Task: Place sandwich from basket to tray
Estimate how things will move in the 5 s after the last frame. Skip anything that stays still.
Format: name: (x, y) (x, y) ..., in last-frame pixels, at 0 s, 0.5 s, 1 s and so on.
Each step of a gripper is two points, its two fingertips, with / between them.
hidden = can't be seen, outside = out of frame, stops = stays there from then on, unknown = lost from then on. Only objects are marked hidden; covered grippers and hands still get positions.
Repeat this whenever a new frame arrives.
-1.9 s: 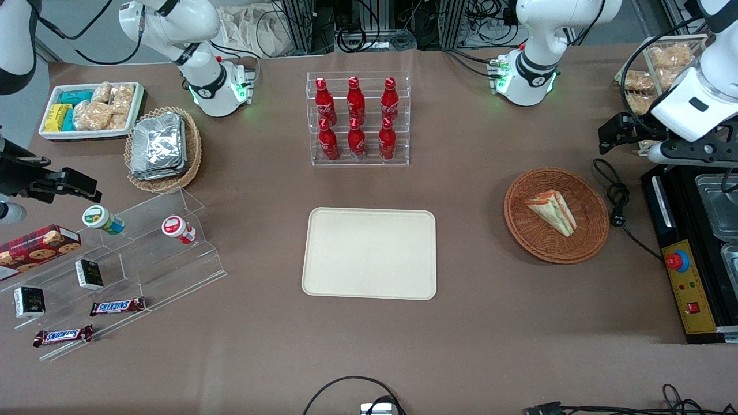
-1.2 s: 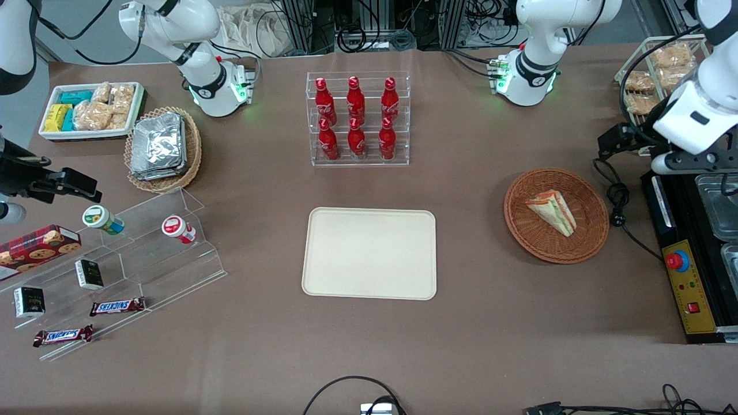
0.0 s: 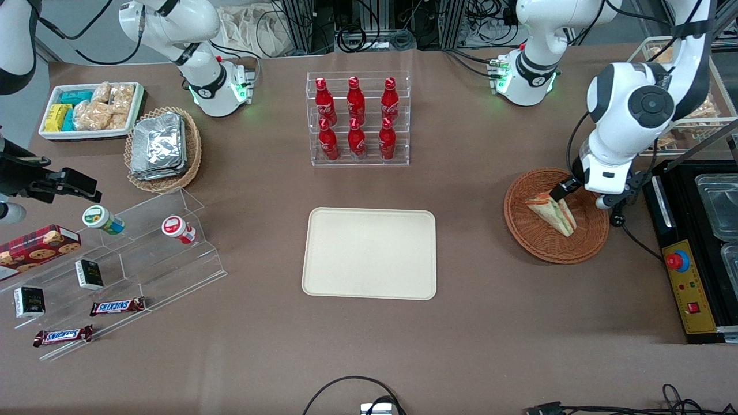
wrapped triangular sandwich: (553, 212) (553, 212) (553, 212) (553, 212) (553, 212) (555, 213) (572, 215) (559, 222) (551, 225) (541, 229) (520, 232)
gripper: (557, 199)/(583, 180) (545, 202)/(570, 185) (540, 206)/(564, 190) (538, 210)/(562, 194) (545, 210)/(560, 200) (550, 208)/(556, 205) (568, 205)/(573, 203) (556, 211)/(563, 210) (548, 217)/(554, 216) (541, 215)/(548, 215) (522, 218)/(528, 219)

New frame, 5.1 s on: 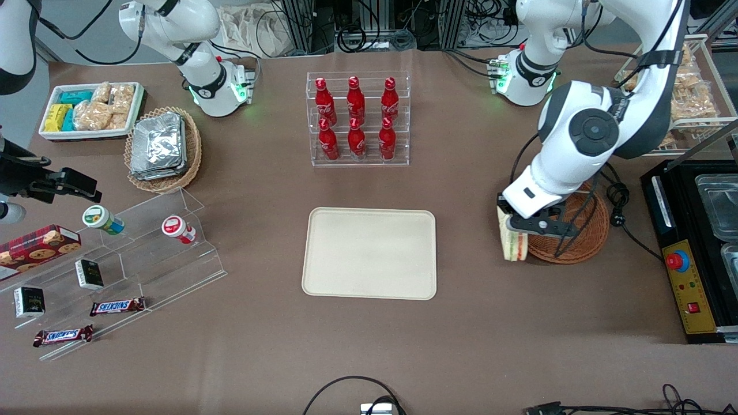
wrapped triangular sandwich: (513, 233) (471, 239) (438, 247) (419, 251) (410, 254) stops
gripper: (513, 218)/(520, 219) (472, 224)/(478, 225) (436, 231)/(442, 232) (418, 239)/(424, 240) (409, 243)/(415, 244) (407, 244)/(412, 246) (407, 244)/(412, 245) (405, 244)/(415, 246) (395, 243)/(425, 250) (398, 253)/(431, 258) (439, 258)/(477, 257)

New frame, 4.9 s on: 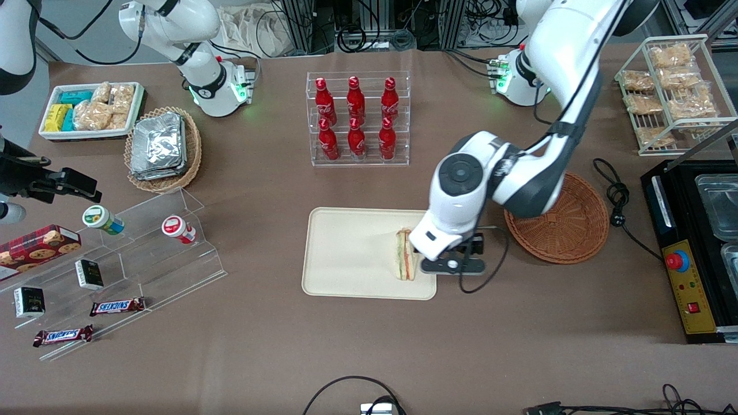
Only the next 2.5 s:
gripper: (428, 256)/(465, 256) (473, 257)/(512, 250) (524, 260)/(564, 246) (548, 244)/(590, 233) (593, 209)/(639, 203) (621, 166)/(672, 166)

